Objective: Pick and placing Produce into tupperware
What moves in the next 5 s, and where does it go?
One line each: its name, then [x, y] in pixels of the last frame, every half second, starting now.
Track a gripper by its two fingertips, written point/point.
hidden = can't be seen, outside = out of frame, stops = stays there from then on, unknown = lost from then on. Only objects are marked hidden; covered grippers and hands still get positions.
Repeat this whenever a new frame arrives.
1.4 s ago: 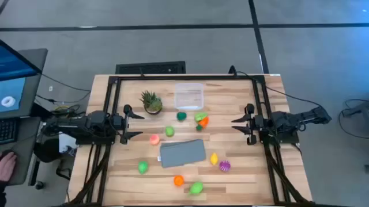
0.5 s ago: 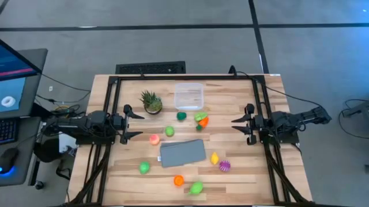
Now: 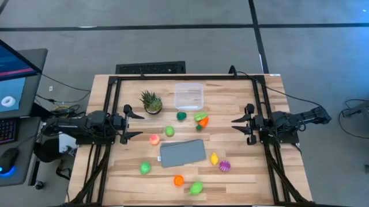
robot's left gripper: [145, 119]/[143, 132] [145, 119]/[143, 132] [145, 119]/[143, 132] [145, 120]/[142, 130] [143, 109]/[143, 114] [142, 108]/[143, 113] [143, 110]/[143, 115] [143, 110]/[143, 115] [143, 109]/[142, 115] [146, 126]/[143, 129] [149, 134]/[150, 144]
robot's right gripper: [232, 126]/[232, 121] [232, 126]/[232, 121] [232, 126]/[232, 121] [232, 126]/[232, 121] [232, 126]/[232, 121] [237, 119]/[235, 117] [236, 115]/[234, 113] [235, 117]/[234, 115] [235, 114]/[233, 109] stops

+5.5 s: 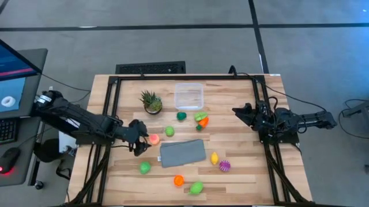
robot's left gripper: [148, 136]/[151, 145] [153, 136]/[158, 142] [149, 129]/[155, 135] [151, 130]/[158, 138] [148, 128]/[156, 139] [151, 127]/[159, 139] [148, 129]/[156, 140] [150, 132]/[158, 143] [151, 135]/[159, 145] stops

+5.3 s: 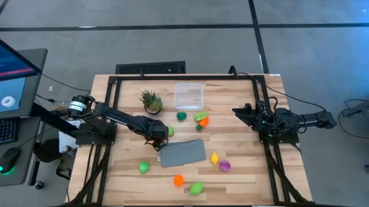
pink toy peach: [155, 139] hidden hidden hidden [183, 103] [184, 86] [194, 90] [191, 90] [190, 91] hidden hidden
robot's left gripper: [153, 135]/[158, 141] [153, 136]/[158, 142] [159, 133]/[163, 141] [174, 118]/[178, 127] [185, 93]/[190, 101] [186, 84]/[192, 90] [192, 88]/[197, 94] [190, 90]/[196, 96] [189, 92]/[194, 98] stops

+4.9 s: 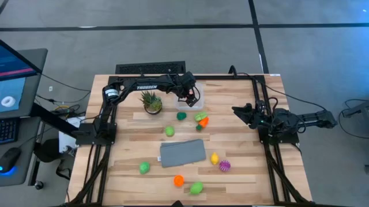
robot's left gripper: [187, 94]/[192, 99] [187, 92]/[193, 97] [188, 91]/[194, 97] [190, 86]/[195, 94] [174, 103]/[176, 114] [172, 110]/[173, 122] [172, 116]/[172, 129] [168, 122]/[171, 134] [164, 122]/[168, 133] [167, 121]/[170, 132] [168, 120]/[171, 132]
robot's right gripper: [234, 112]/[232, 107] [233, 112]/[232, 108] [233, 112]/[232, 108] [232, 113]/[231, 110] [231, 115]/[230, 111] [231, 116]/[230, 112] [230, 118]/[230, 113] stops

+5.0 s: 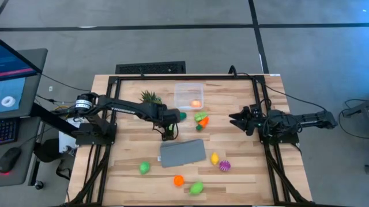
robot's left gripper: [168, 120]/[171, 132] [170, 122]/[172, 134] [170, 121]/[172, 133] [169, 122]/[171, 133] [169, 124]/[172, 136] [169, 124]/[172, 135] [169, 126]/[171, 133] [169, 126]/[171, 134] [172, 126]/[174, 134] [184, 120]/[186, 128] [187, 108]/[189, 117]

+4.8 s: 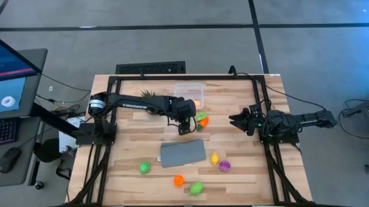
robot's left gripper: [187, 114]/[189, 122] [188, 99]/[190, 107] [188, 85]/[192, 92] [188, 83]/[192, 89] [186, 88]/[191, 94] [187, 89]/[191, 95] [185, 92]/[189, 98] [186, 95]/[190, 102] [186, 93]/[189, 99] [191, 88]/[194, 94] [186, 91]/[189, 97]

